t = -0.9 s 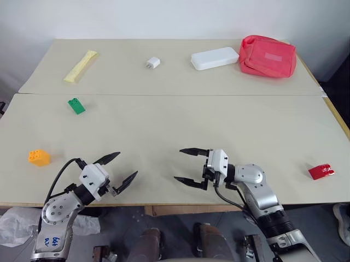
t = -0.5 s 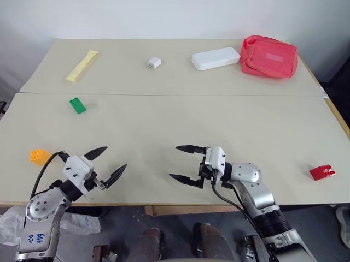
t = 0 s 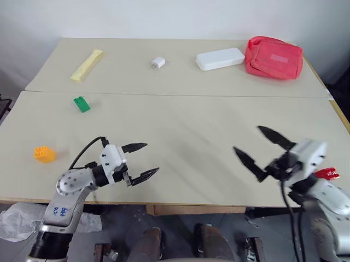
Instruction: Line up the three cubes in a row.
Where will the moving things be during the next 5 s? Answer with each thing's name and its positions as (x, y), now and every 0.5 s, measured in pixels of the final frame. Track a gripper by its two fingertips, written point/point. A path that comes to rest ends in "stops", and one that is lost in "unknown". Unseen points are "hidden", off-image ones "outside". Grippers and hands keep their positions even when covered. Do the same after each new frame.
red toy brick: (326, 175) (324, 173) (324, 174) (325, 174) (325, 174) (240, 139) (205, 149) stops
green toy brick: (82, 104) (81, 106) (83, 107) (83, 107) (83, 107) (76, 108) (80, 105) (75, 107) (75, 107) (79, 106) (80, 105)
orange toy brick: (45, 154) (44, 157) (46, 157) (46, 157) (46, 157) (39, 159) (43, 157) (38, 159) (39, 159) (42, 156) (43, 155)
left gripper: (148, 144)/(160, 168) (164, 147)/(173, 172) (179, 150)/(185, 175) (177, 149)/(184, 175) (176, 149)/(184, 175) (155, 141)/(167, 164) (140, 147)/(155, 168) (138, 147)/(154, 166) (68, 161)/(95, 165) (35, 161)/(67, 158) (47, 122)/(75, 116)
right gripper: (257, 126)/(233, 146) (309, 149)/(294, 170) (349, 165)/(336, 189) (333, 165)/(320, 179) (319, 166)/(307, 170) (229, 132)/(226, 145) (194, 145)/(195, 156) (192, 146)/(194, 157) (185, 141)/(185, 167) (197, 129)/(191, 158) (213, 122)/(200, 147)

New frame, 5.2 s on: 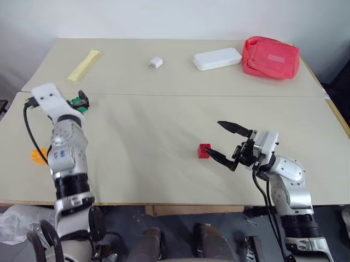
green toy brick: (79, 105) hidden hidden hidden (145, 136) (172, 150) stops
orange toy brick: (42, 156) (42, 156) (42, 156) hidden hidden (44, 155) (44, 155) hidden (44, 154) (58, 152) (90, 151)
left gripper: (56, 98)/(81, 91) (61, 105)/(86, 97) (72, 108)/(86, 101) (100, 116)/(108, 117) (134, 127)/(135, 136) (170, 141)/(168, 152) (171, 137)/(168, 154) (106, 125)/(119, 145) (37, 163)/(61, 168) (19, 182)/(44, 180) (67, 165)/(83, 170)
right gripper: (217, 122)/(203, 146) (215, 122)/(200, 147) (215, 123)/(201, 147) (225, 131)/(212, 155) (239, 140)/(226, 165) (238, 148)/(227, 176) (237, 153)/(227, 180) (208, 138)/(202, 169) (194, 139)/(192, 172) (191, 141)/(189, 174) (198, 144)/(194, 177)

